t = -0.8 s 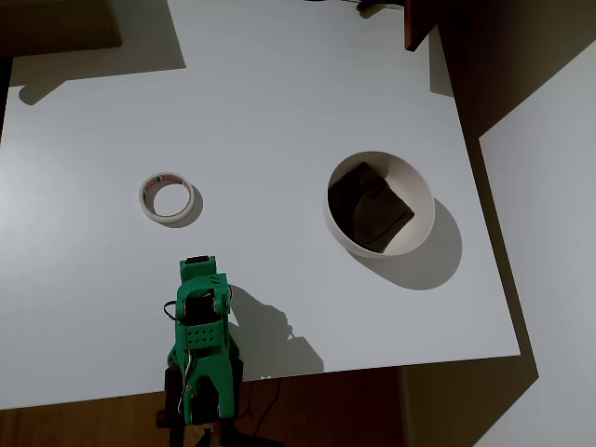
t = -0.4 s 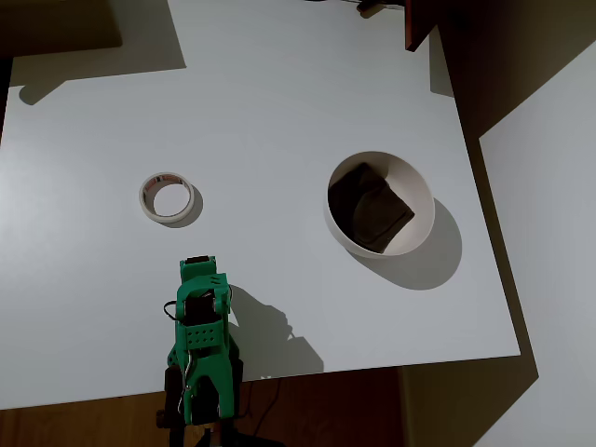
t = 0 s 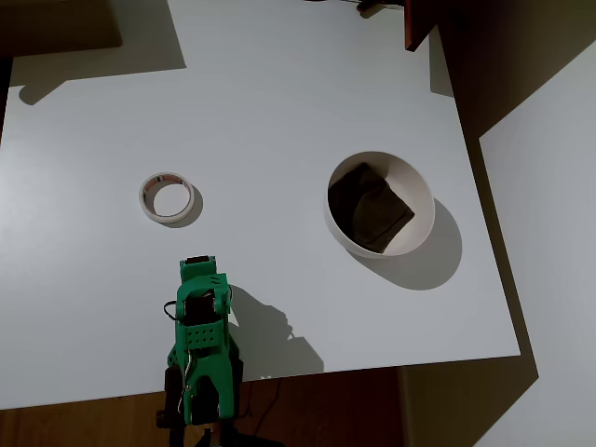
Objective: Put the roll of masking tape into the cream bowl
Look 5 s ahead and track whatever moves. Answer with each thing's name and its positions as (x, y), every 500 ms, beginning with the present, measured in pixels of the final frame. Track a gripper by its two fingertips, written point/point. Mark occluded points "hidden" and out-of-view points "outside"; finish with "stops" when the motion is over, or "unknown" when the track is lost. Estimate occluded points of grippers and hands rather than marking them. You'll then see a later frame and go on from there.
roll of masking tape: (167, 197) (167, 197) (167, 197) (167, 197) (167, 197) (166, 195) (163, 190) (161, 185) (229, 179) (302, 176) (375, 186)
gripper: (202, 264)/(202, 264) (202, 261)/(202, 260) (195, 238)/(195, 237) (179, 218)/(178, 196) (171, 218)/(169, 197) (173, 225)/(172, 206) (168, 224)/(168, 220) (163, 210)/(163, 206) (190, 191)/(191, 187) (297, 202)/(299, 199) (363, 203)/(366, 201)

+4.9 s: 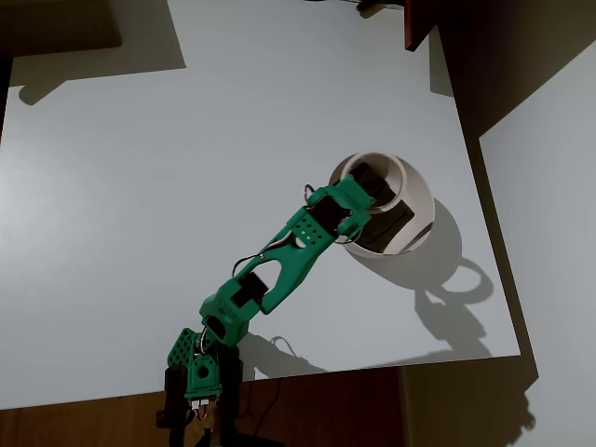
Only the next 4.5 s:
roll of masking tape: (373, 183) (381, 202) (380, 212) (373, 215) stops
gripper: (357, 200)/(360, 197) (366, 217)/(369, 215) (372, 218)/(388, 209) (349, 184)/(349, 184) (271, 152)/(271, 152) (199, 195)/(199, 195) (198, 234)/(198, 234) (198, 258)/(198, 258) (201, 264)/(201, 264) (202, 264)/(202, 264)

